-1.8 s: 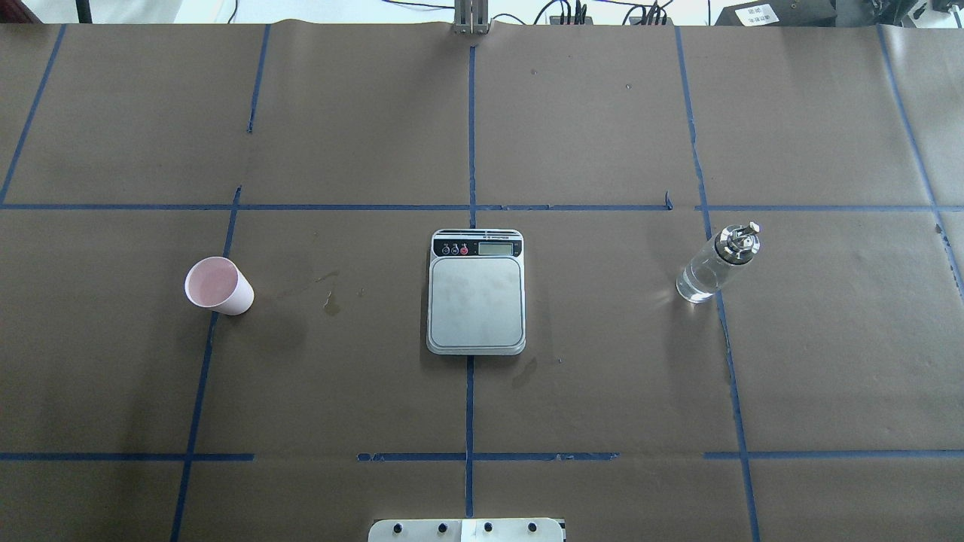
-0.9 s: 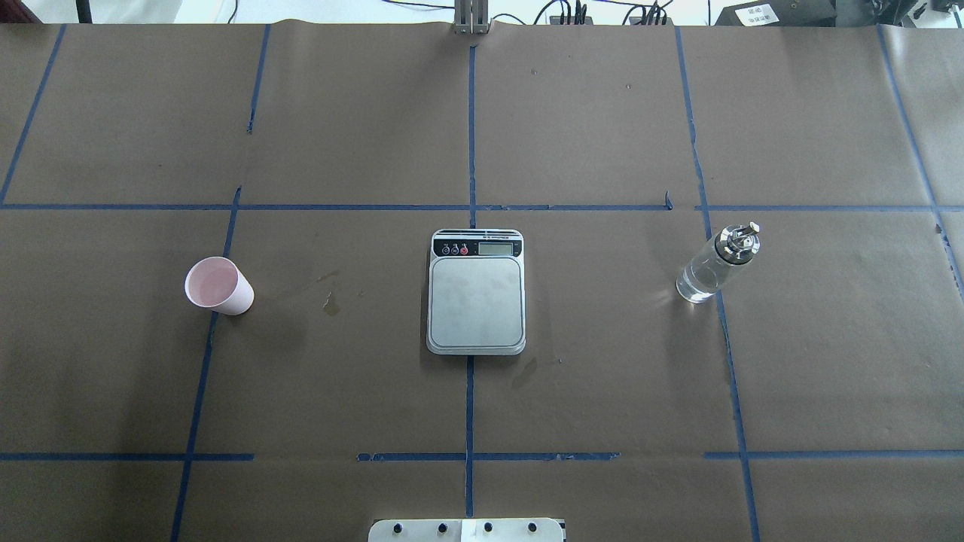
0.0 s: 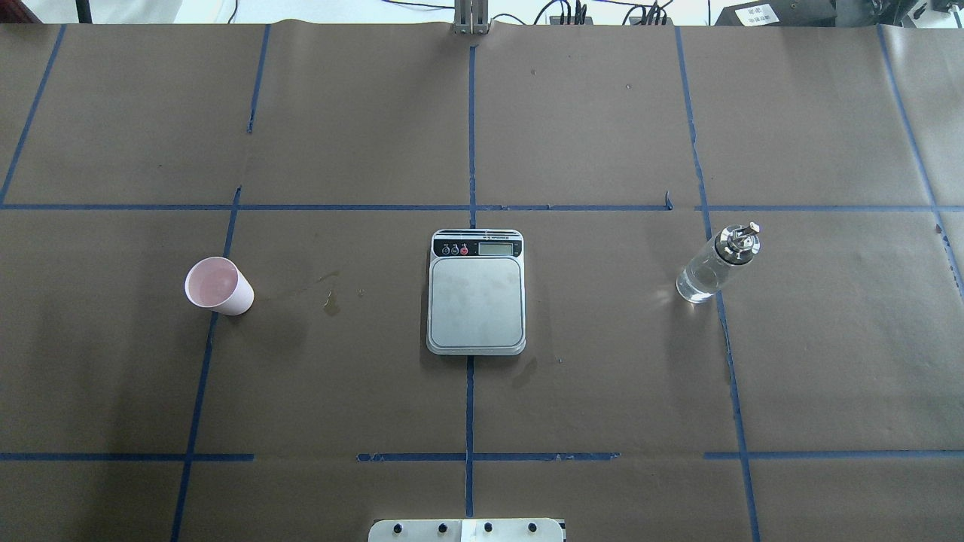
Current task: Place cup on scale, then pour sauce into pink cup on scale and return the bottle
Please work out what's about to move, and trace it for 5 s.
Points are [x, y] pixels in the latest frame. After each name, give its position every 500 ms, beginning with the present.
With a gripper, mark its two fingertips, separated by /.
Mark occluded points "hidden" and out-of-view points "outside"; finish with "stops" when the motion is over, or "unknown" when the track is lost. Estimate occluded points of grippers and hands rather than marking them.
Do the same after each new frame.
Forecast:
pink cup: [220, 286] [220, 286] [220, 286] [220, 286] [220, 286] [220, 286] [220, 286] [248, 270] [310, 235] [397, 228] [468, 250]
robot's left gripper: outside outside outside [87, 194]/[131, 206] [139, 246]/[186, 249] [159, 261]/[196, 264] [180, 271]/[205, 274] [197, 268]/[198, 268] [270, 227]/[272, 227] [358, 212]/[360, 212] [434, 233]/[435, 233]

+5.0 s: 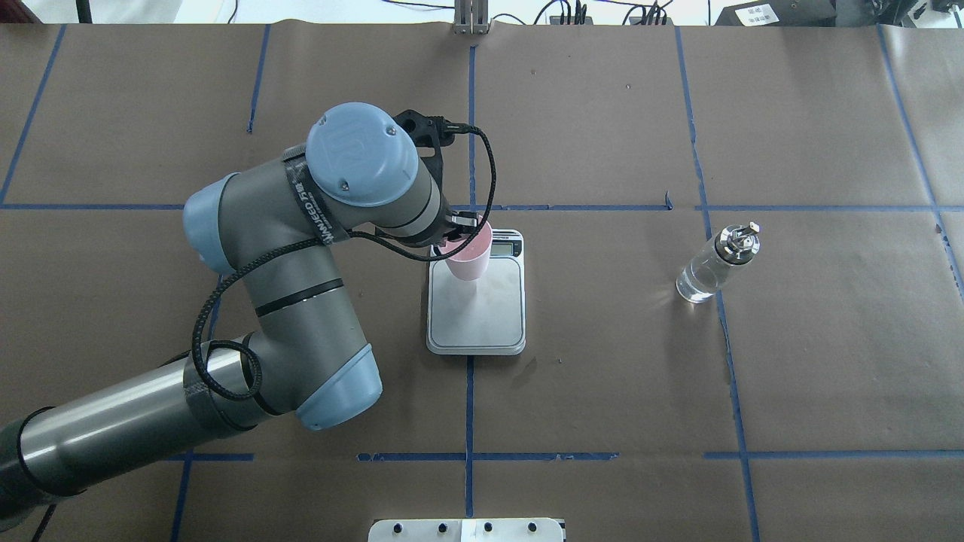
pink cup: [467, 248] [475, 266] [477, 276] stops
robot's left gripper: [431, 231]/[433, 231] [448, 255]/[449, 255] [439, 259]/[459, 260] [395, 251]/[456, 257] [249, 144]/[313, 166] outside/[37, 82] outside outside outside outside outside
robot's right gripper: outside outside outside outside [906, 138]/[962, 136] [769, 200]/[832, 203] [699, 268]/[765, 270] [669, 307]/[733, 303] [682, 306]/[740, 301] [686, 300]/[744, 293] [684, 286]/[741, 279]

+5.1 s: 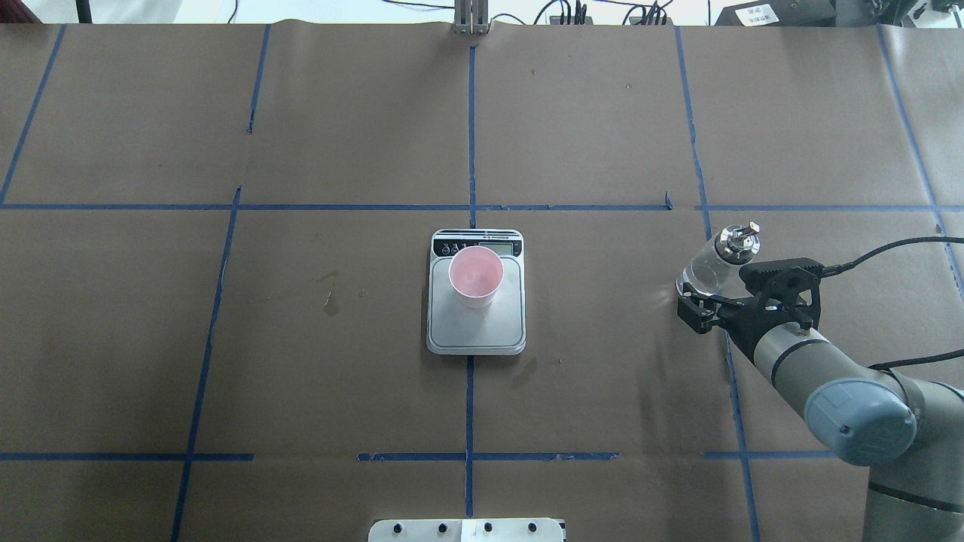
clear glass bottle with metal spout: [715, 263] [715, 263] [715, 263] [714, 259] [712, 246] [708, 219] [704, 192] [656, 186] [596, 187] stops
robot's right gripper: [683, 283]/[741, 276] [683, 272]/[740, 266] [679, 267]/[735, 262] [684, 259]/[725, 256] [681, 245]/[721, 242] [688, 219]/[730, 206] [673, 194]/[716, 179] [641, 182]/[681, 157] [588, 198]/[619, 168] [583, 201]/[595, 170] [588, 191]/[587, 161]

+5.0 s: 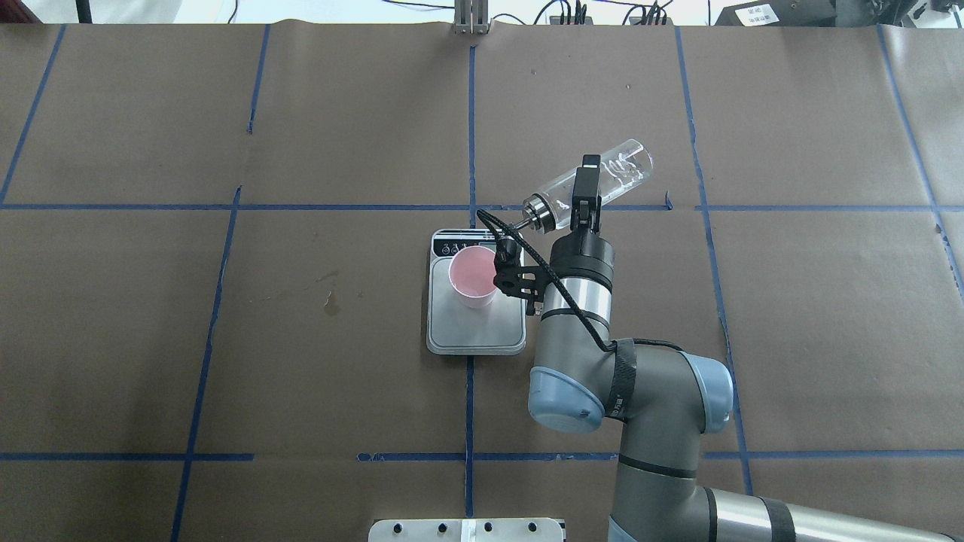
clear glass bottle with metal spout: [590, 184] [590, 180] [589, 178] [588, 179] [587, 181] [587, 181] [586, 182] [585, 182] [581, 183] [570, 193] [566, 206]
robot's right gripper: [588, 191]/[587, 161] [590, 183]/[585, 154] [590, 182]/[580, 154] [587, 185]/[577, 157] [587, 186]/[576, 159] [587, 186]/[576, 159] [586, 187]/[576, 160] [586, 187]/[576, 160] [582, 187]/[574, 160] [565, 198]/[572, 168] [552, 215]/[582, 187]

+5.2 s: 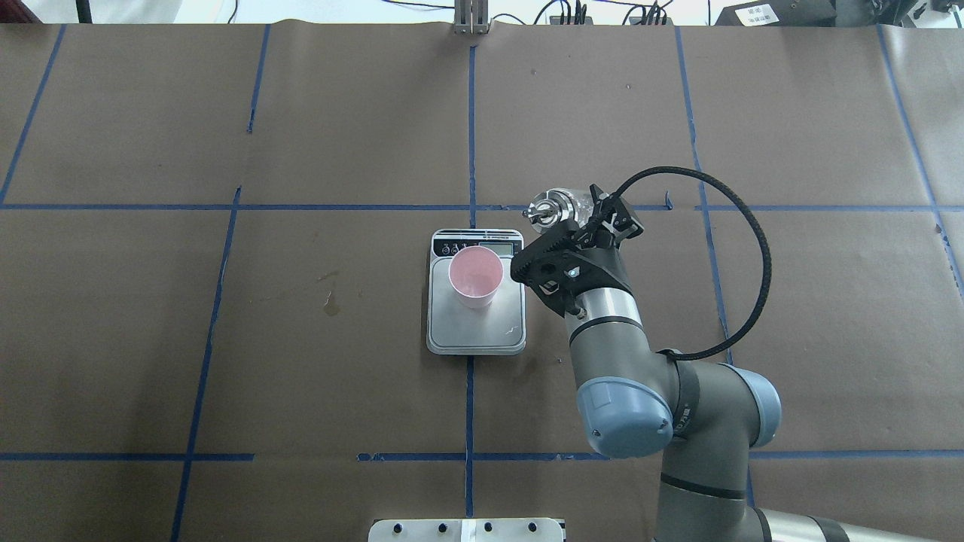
clear glass bottle with metal spout: [566, 212] [582, 225] [644, 238] [713, 252] [716, 258] stops
robot's right gripper: [556, 222]/[591, 196] [570, 236]/[611, 221] [648, 243]/[688, 235] [680, 251]/[719, 245] [685, 255]/[724, 249] [685, 255]/[723, 250] [685, 257]/[724, 251] [679, 261]/[734, 253] [680, 263]/[735, 254] [679, 278]/[733, 269] [709, 302]/[761, 292]

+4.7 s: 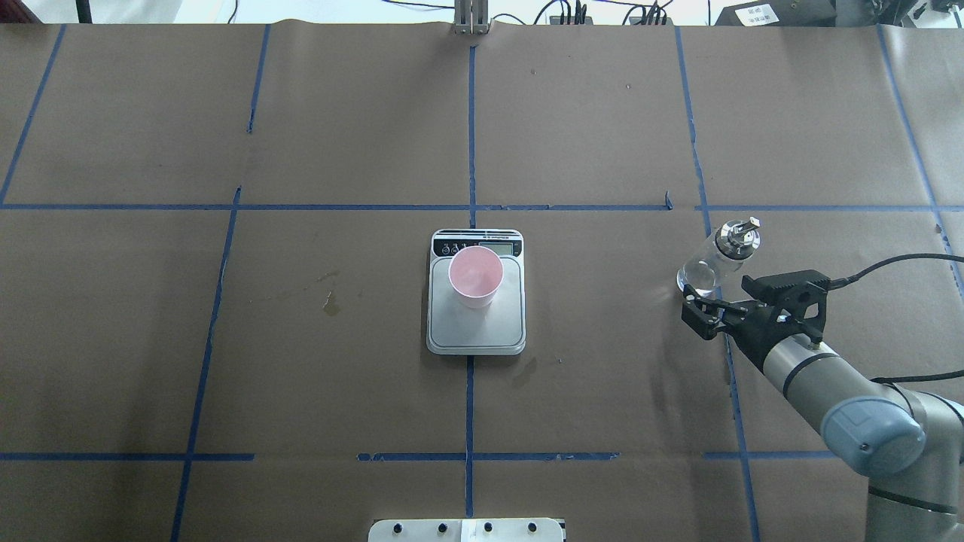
robot's right gripper: [683, 286]/[737, 277] [727, 310]/[777, 299] [779, 277]/[829, 262] [898, 184]/[955, 165] outside outside outside outside outside outside outside

